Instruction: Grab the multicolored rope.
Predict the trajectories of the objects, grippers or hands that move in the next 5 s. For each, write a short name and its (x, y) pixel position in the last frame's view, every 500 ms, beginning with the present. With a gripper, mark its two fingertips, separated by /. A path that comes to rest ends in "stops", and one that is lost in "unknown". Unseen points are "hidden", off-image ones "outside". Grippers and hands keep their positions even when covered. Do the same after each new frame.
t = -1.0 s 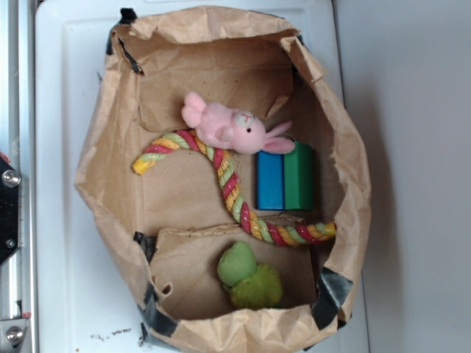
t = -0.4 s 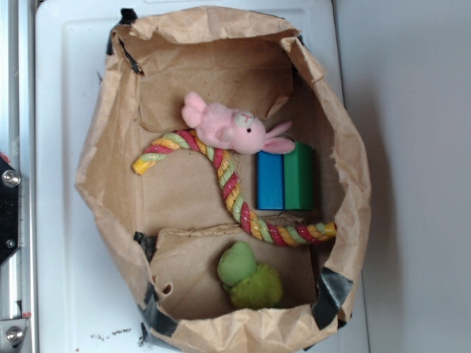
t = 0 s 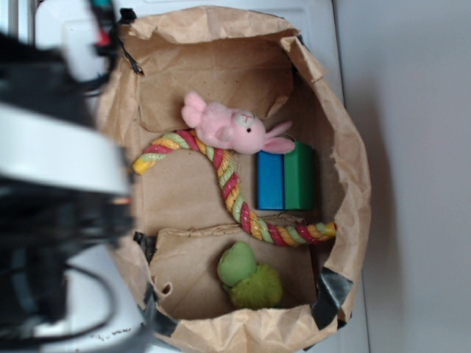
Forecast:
black robot gripper: (48, 202)/(48, 254) (159, 168)/(157, 217) (222, 147)/(216, 193) (209, 145)/(208, 189) (200, 141)/(210, 184) (201, 141)/(213, 184) (203, 141)/(215, 184) (198, 143)/(211, 184) (200, 144)/(213, 181) (192, 129)/(205, 165) (177, 123)/(190, 159)

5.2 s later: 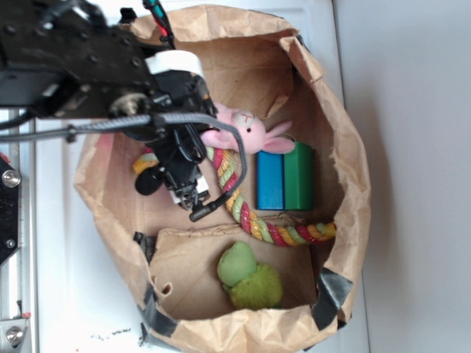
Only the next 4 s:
pink plush bunny: (232, 128) (232, 128) (233, 127) (233, 127) (233, 127) (232, 130) (231, 134) (230, 137) (228, 140)
black robot gripper: (171, 121)/(183, 158) (178, 121)/(190, 156) (186, 121)/(199, 153) (184, 125)/(194, 150) (181, 129)/(189, 148) (181, 131)/(189, 149) (182, 133)/(190, 151) (182, 132)/(190, 151) (183, 128)/(191, 147)

